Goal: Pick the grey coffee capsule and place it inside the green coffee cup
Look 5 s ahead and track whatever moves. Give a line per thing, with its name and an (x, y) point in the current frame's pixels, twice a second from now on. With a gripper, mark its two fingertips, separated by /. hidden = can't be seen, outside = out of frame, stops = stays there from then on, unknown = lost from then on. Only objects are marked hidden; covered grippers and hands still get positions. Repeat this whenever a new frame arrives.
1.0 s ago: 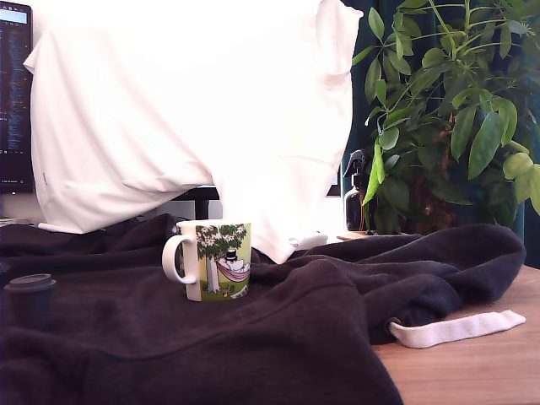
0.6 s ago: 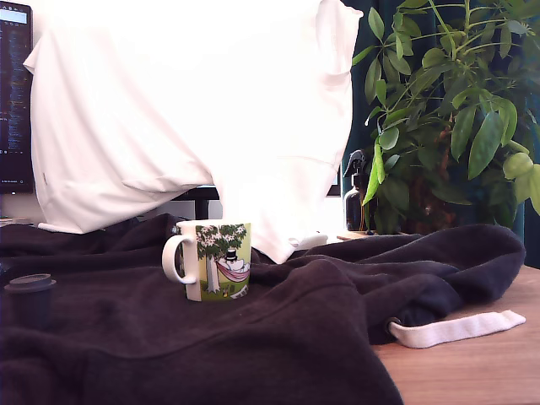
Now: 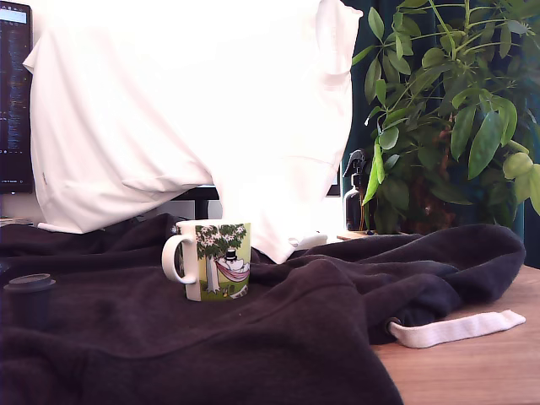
grey coffee capsule: (30, 302) (30, 302) (30, 302) (30, 302) (47, 266) (108, 191) (180, 169) (207, 184) (212, 186) hidden hidden
gripper: outside outside/(15, 194) outside/(42, 243) (30, 308)/(76, 307) (59, 288)/(78, 288) (127, 176)/(143, 171) (207, 156)/(223, 150) (220, 191)/(236, 186) (223, 200)/(241, 194) (206, 192)/(242, 180) (119, 103)/(136, 96)

